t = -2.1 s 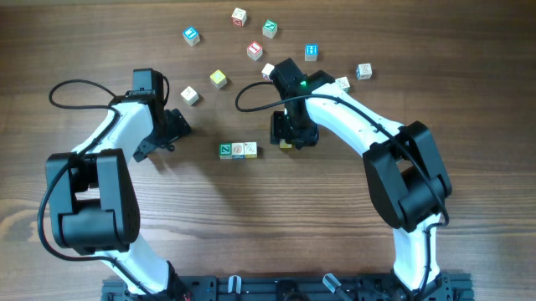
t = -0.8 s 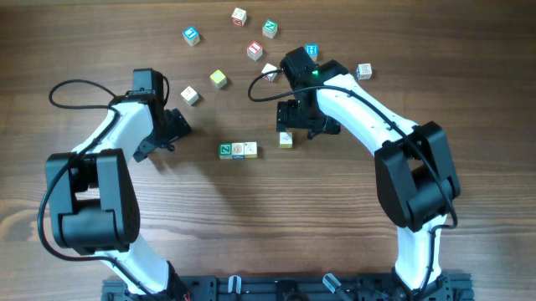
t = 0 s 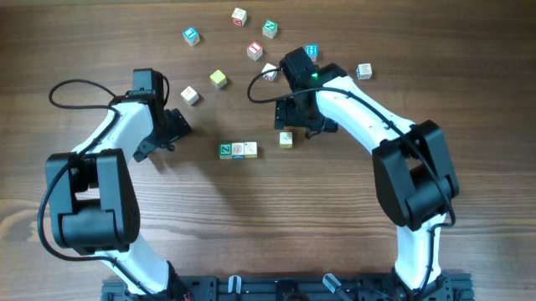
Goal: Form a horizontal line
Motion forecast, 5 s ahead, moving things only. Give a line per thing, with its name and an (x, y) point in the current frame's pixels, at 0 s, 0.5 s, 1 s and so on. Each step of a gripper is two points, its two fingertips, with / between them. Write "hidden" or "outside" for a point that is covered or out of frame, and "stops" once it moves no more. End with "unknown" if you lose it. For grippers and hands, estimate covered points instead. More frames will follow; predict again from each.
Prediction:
white block with yellow side: (286, 140) (286, 141) (284, 142) (280, 144) (277, 145) (272, 146) (268, 147) (266, 149) stops
robot's right gripper: (284, 125)/(321, 127) (284, 121)/(314, 123) (286, 130)/(306, 132) (306, 134)/(306, 134) (286, 144)/(287, 144) (280, 145)/(282, 145) (276, 142)/(277, 142) (274, 150)/(275, 150) (272, 148)/(275, 149) (293, 133)/(294, 133) (285, 24)/(325, 26)

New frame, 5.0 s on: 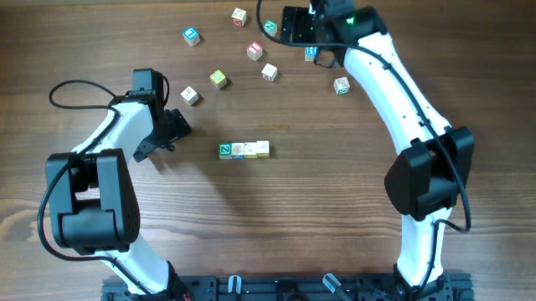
white block with green markings: (342, 85) hidden hidden hidden hidden hidden hidden hidden (314, 131) (290, 150) (280, 157)
robot's right gripper: (285, 24)/(325, 26) (284, 63)/(320, 65) (306, 80)/(343, 82) (323, 93)/(346, 94) (322, 87)/(356, 87) (328, 82)/(344, 80) (328, 79)/(343, 78) (331, 70)/(340, 69) (304, 140)/(313, 141) (280, 148)/(292, 150) (276, 141)/(293, 143)

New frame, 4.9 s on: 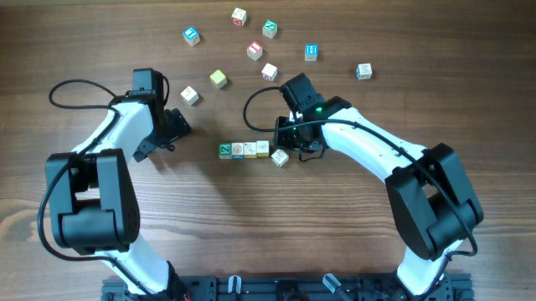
white block with green markings: (280, 157) (280, 157) (280, 157) hidden hidden hidden (272, 144) stops
robot's right gripper: (275, 142)/(292, 144) (292, 147)/(315, 153) (288, 176)/(289, 176) (284, 172)/(284, 172) (284, 164)/(284, 164) (282, 150)/(284, 150) (289, 140)/(290, 140) (261, 116)/(262, 116) (258, 120)/(258, 120) (258, 118)/(258, 118) (257, 126)/(259, 126)

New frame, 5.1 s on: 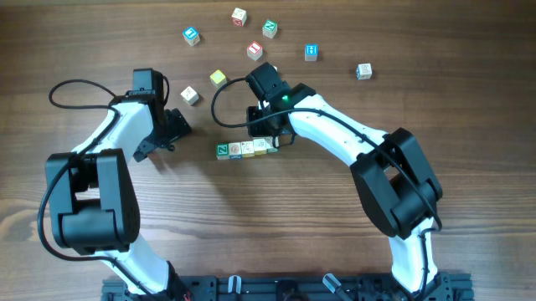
robot's right gripper: (258, 128)/(259, 128) (256, 131)/(258, 131) (257, 136)/(259, 136) (256, 137)/(258, 137) (270, 127)/(273, 127) (269, 137)/(271, 137) (284, 136)/(289, 136) (280, 145)/(284, 145) (304, 128)/(324, 130) (314, 80)/(349, 88) (311, 65)/(346, 73)

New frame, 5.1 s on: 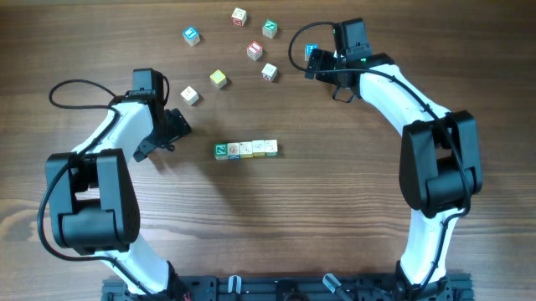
robot's left gripper: (146, 152)/(179, 134) (143, 150)/(176, 131) (109, 113)/(147, 87) (94, 131)/(135, 102) (110, 155)/(146, 132) (104, 159)/(139, 144) (121, 170)/(154, 153) stops
robot's right gripper: (311, 65)/(346, 73) (311, 65)/(346, 73) (311, 65)/(346, 73) (311, 65)/(346, 73) (311, 65)/(346, 73) (311, 65)/(346, 73) (311, 65)/(346, 73) (311, 65)/(346, 73) (311, 65)/(346, 73) (312, 61)/(346, 69) (289, 94)/(330, 93)

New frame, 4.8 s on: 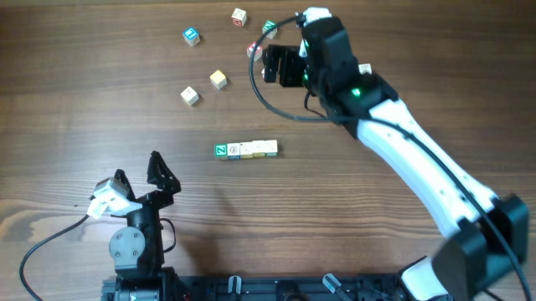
robot's right gripper: (266, 54)/(308, 54) (303, 133)/(343, 131) (310, 146)/(348, 144) (341, 160)/(377, 158) (378, 157)/(414, 160) (415, 152)/(455, 140) (437, 177)/(480, 154) (386, 149)/(422, 148) (381, 152)/(417, 153) stops

